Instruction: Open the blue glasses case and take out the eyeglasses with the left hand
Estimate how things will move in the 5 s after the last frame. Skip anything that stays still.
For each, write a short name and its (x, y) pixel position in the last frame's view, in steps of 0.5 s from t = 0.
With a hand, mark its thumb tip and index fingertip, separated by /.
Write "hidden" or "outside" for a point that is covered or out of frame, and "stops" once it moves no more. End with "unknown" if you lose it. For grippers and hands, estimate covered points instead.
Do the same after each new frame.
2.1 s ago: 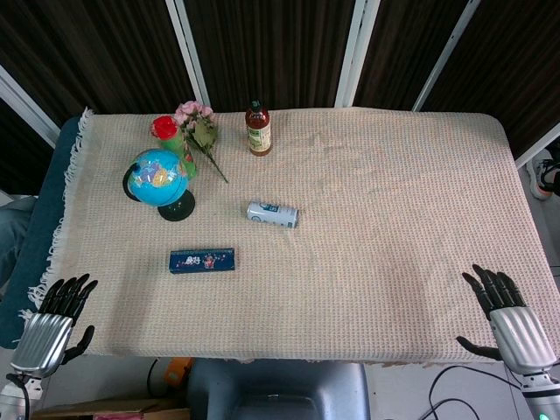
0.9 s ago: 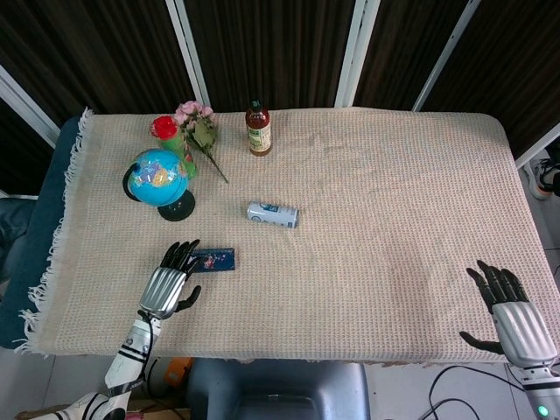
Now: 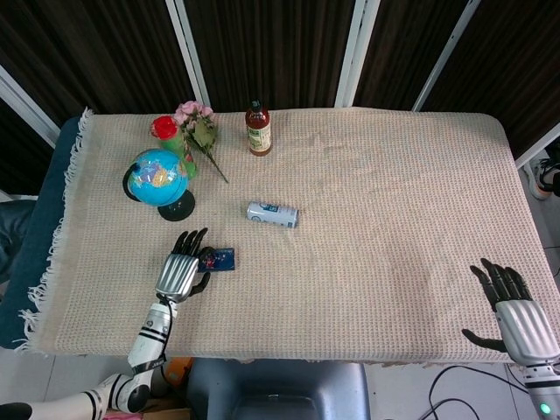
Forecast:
blue glasses case: (202, 261) (202, 261) (202, 260) (202, 258) (202, 255) (203, 248) (203, 248) (202, 249) (199, 254) (198, 276) (199, 287)
wire-rimmed eyeglasses: hidden hidden hidden hidden (201, 260) (201, 260) (201, 260) (201, 262) (200, 266) (206, 281) (212, 287)
left robot hand: (208, 273)/(213, 252) (210, 270)/(214, 253) (211, 268)/(215, 252) (209, 263)/(214, 250) (207, 250)/(213, 238) (205, 249)/(215, 232) (183, 264)/(195, 256) (173, 267)/(183, 259) (169, 276)/(178, 271) (184, 308)/(193, 299) (199, 322)/(211, 312)

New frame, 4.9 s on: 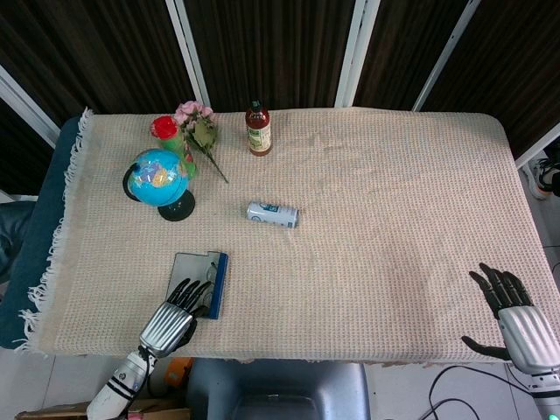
blue glasses case: (197, 285) (206, 296) (214, 303) (222, 303) (232, 296) (238, 290) stops
wire-rimmed eyeglasses: (211, 285) (219, 294) (225, 294) (232, 290) (236, 280) (235, 273) stops
left robot hand: (195, 320)/(207, 311) (215, 328)/(226, 316) (227, 323)/(241, 310) (236, 313)/(250, 300) (241, 293)/(254, 278) (238, 284)/(250, 265) (229, 277)/(239, 258) (223, 273)/(232, 256) stops
right robot hand: (462, 337)/(470, 272) (470, 336)/(482, 270) (477, 334)/(493, 267) (482, 332)/(501, 265) (487, 330)/(509, 263) (487, 330)/(507, 263) (484, 331)/(502, 264) stops

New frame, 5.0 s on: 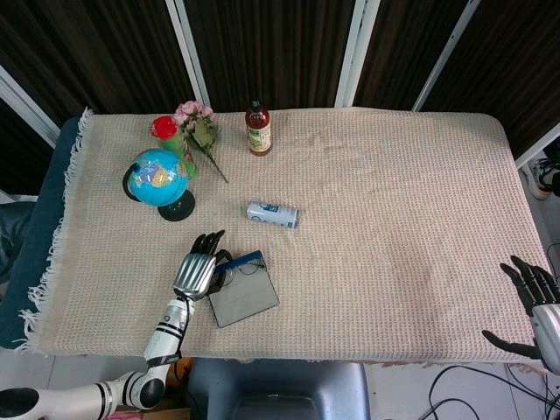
blue glasses case: (241, 289) (238, 291) (233, 288) (231, 282) (227, 277) (221, 275) (215, 269) (216, 270) (209, 262) (195, 246) (201, 254)
wire-rimmed eyeglasses: (237, 272) (238, 274) (237, 273) (234, 268) (228, 265) (223, 262) (217, 257) (224, 288) (228, 299) stops
left robot hand: (224, 272)/(232, 259) (226, 271)/(234, 260) (225, 268)/(234, 258) (220, 263)/(227, 252) (215, 260)/(222, 250) (209, 259)/(216, 248) (202, 255)/(209, 243) (203, 257)/(210, 241) (196, 249)/(202, 233) (181, 234)/(185, 217) (184, 245)/(184, 220)

